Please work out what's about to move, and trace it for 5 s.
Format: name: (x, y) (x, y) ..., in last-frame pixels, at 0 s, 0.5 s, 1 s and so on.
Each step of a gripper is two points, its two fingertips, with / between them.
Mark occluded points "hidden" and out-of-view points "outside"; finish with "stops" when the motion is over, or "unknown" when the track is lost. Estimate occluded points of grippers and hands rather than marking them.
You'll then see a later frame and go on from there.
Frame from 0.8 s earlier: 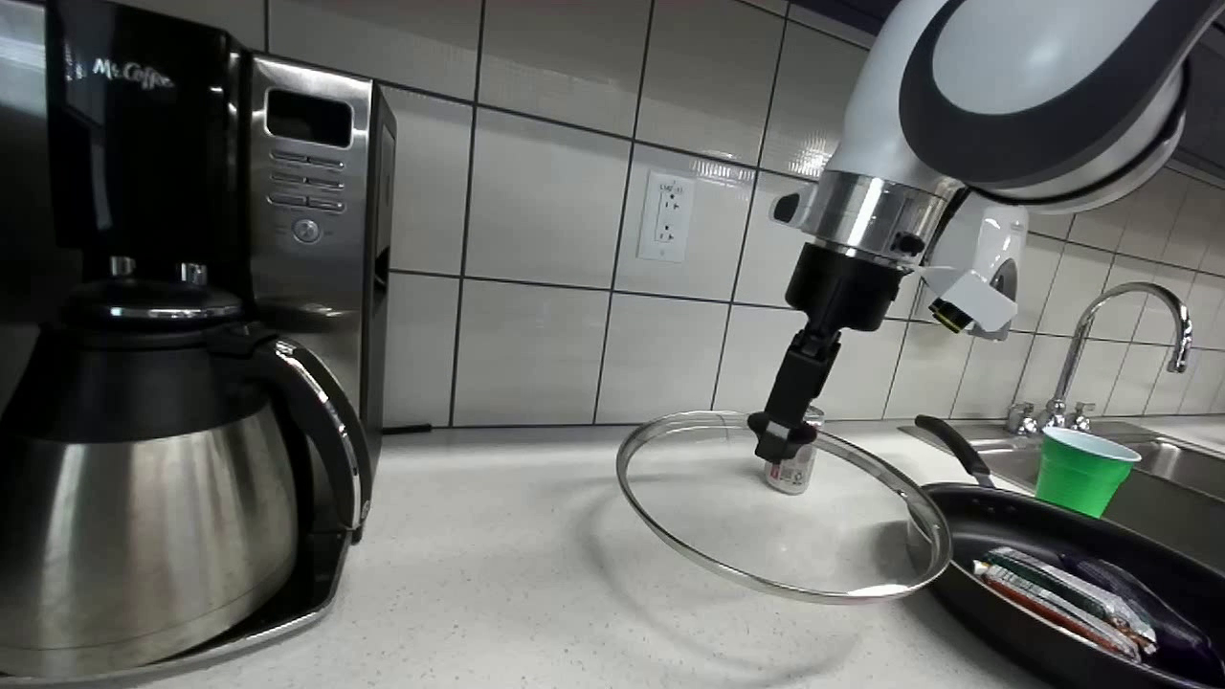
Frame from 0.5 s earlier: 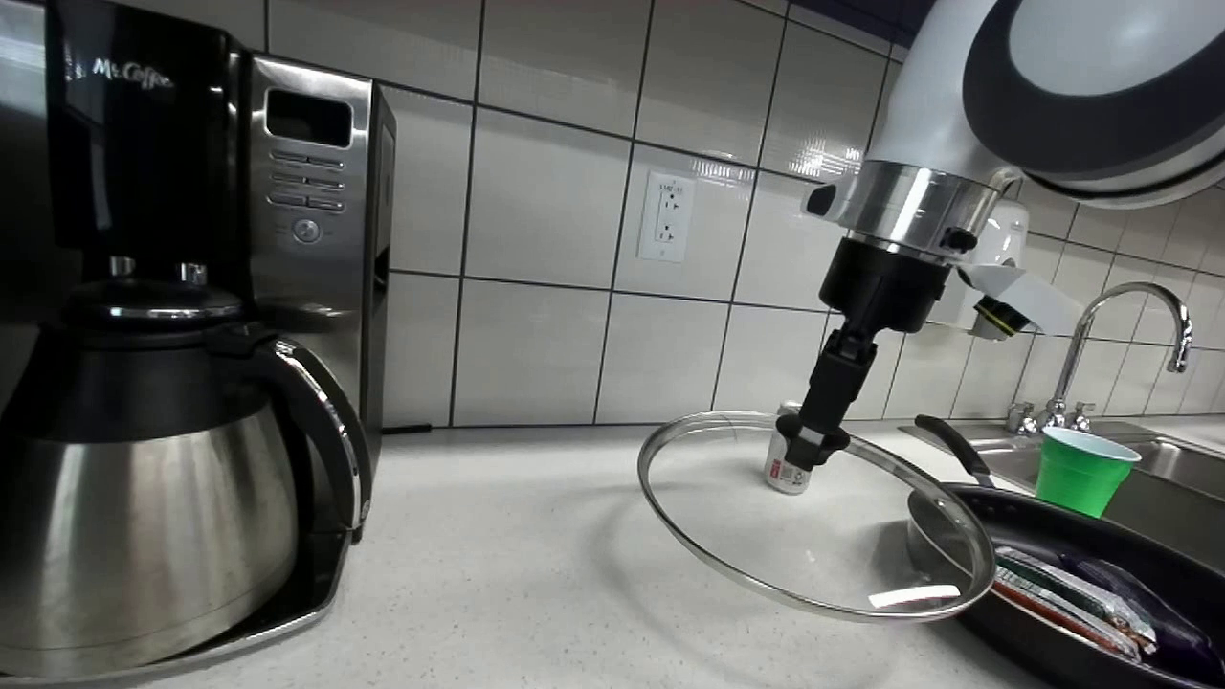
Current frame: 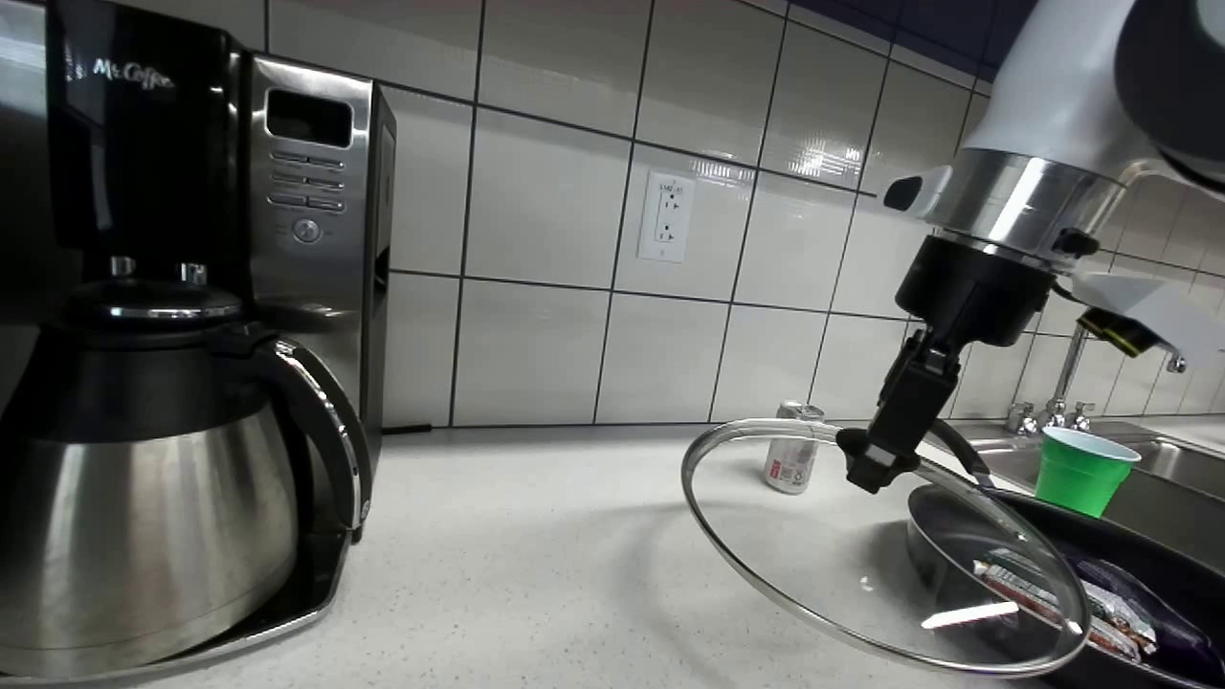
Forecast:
glass pan lid: (884, 544) (1003, 558) (1053, 549) (1085, 541) (1090, 539) (1096, 537) (1099, 542) (1101, 556) (1103, 570) (1102, 571) (1098, 557)
gripper: (867, 452)/(862, 482) (967, 461)/(967, 492) (1044, 455)/(1040, 481) (1090, 459)/(1078, 480) (1123, 461)/(1109, 479) (1128, 466)/(1118, 484) (1109, 478)/(1103, 496) (1116, 500)/(1111, 519) (1120, 510)/(1115, 528) (1122, 508)/(1117, 526) (1110, 495)/(1105, 513)

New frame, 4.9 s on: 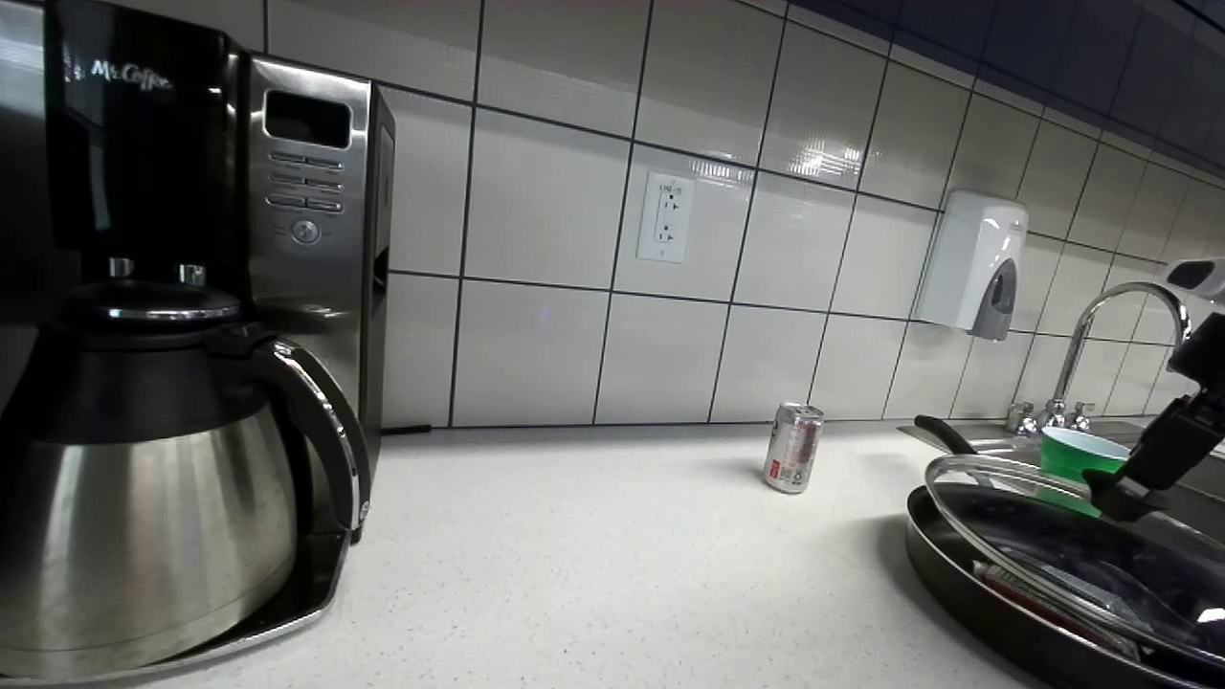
glass pan lid: (1099, 557) (1090, 561) (1081, 565) (1078, 567) (1079, 568) (1079, 573) stops
gripper: (1113, 496)/(1109, 513) (1091, 501)/(1088, 518) (1092, 505)/(1089, 523) (1092, 505)/(1089, 523) (1093, 505)/(1091, 524) (1094, 506)/(1095, 527) (1099, 483)/(1101, 512) (1098, 468)/(1097, 496) (1102, 451)/(1088, 472) (1117, 453)/(1098, 467) (1124, 442)/(1109, 453)

